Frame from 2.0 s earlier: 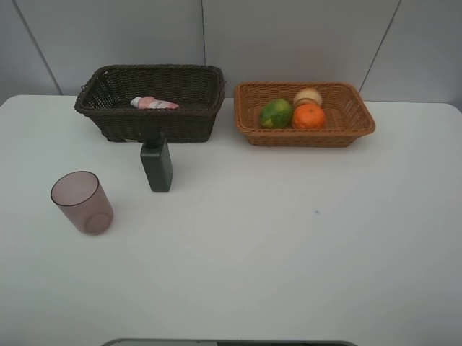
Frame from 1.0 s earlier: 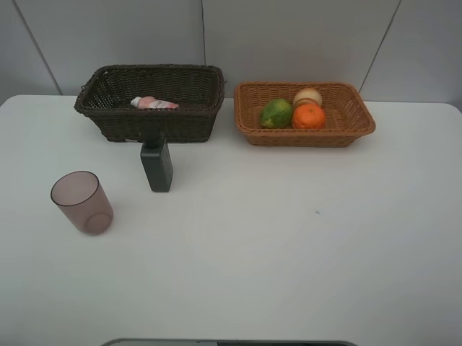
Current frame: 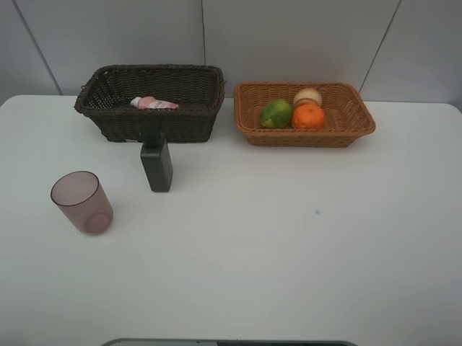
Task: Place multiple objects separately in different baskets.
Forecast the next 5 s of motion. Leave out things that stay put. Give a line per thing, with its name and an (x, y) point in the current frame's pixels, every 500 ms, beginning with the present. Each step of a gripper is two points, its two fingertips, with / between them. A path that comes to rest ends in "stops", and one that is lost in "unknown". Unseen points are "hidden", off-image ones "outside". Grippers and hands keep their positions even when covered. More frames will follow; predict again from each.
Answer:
translucent pink cup: (82, 202) (82, 202) (82, 202) (82, 202) (82, 202) (82, 202) (81, 202) (78, 201) (76, 201) (76, 193) (78, 125)
black robot gripper: outside outside outside outside (77, 183)/(56, 176) (83, 198)/(61, 193) (84, 205)/(65, 202) (81, 206)/(68, 203) (78, 207)/(71, 205) (78, 199)/(71, 197) (77, 132)/(69, 131)

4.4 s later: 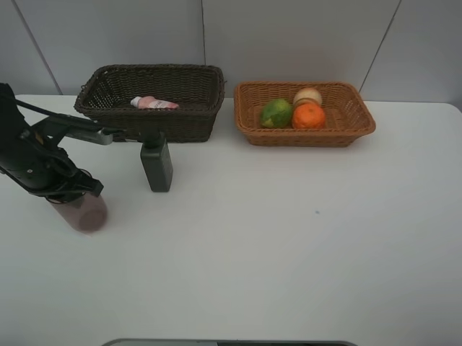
translucent pink cup: (77, 200) (74, 135) (109, 58) (143, 74) (175, 89) (186, 93) (191, 94) stops
black robot gripper: (79, 206)/(71, 204) (73, 143)/(66, 141) (106, 64)/(97, 62) (137, 78)/(129, 77) (167, 92)/(158, 92) (177, 94)/(154, 93) (176, 82)/(139, 81) (173, 80)/(132, 82) (171, 121)/(127, 120) (168, 150)/(125, 144) (168, 155)/(131, 152)

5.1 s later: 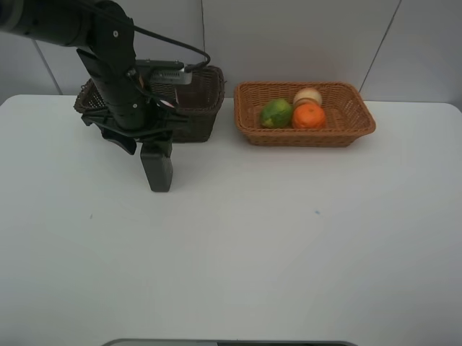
dark rectangular bottle: (156, 160) (152, 159) (151, 157) (144, 133) (130, 72) (141, 82) (152, 93) (155, 98) (151, 98) (147, 97) (146, 97)
black robot gripper: (168, 156)/(132, 154) (161, 155)/(142, 154) (160, 153)/(141, 152) (153, 128)/(133, 127) (140, 67)/(120, 66) (151, 77)/(132, 78) (162, 88)/(144, 89) (166, 94)/(146, 95) (163, 86)/(135, 86) (158, 76)/(122, 75) outside

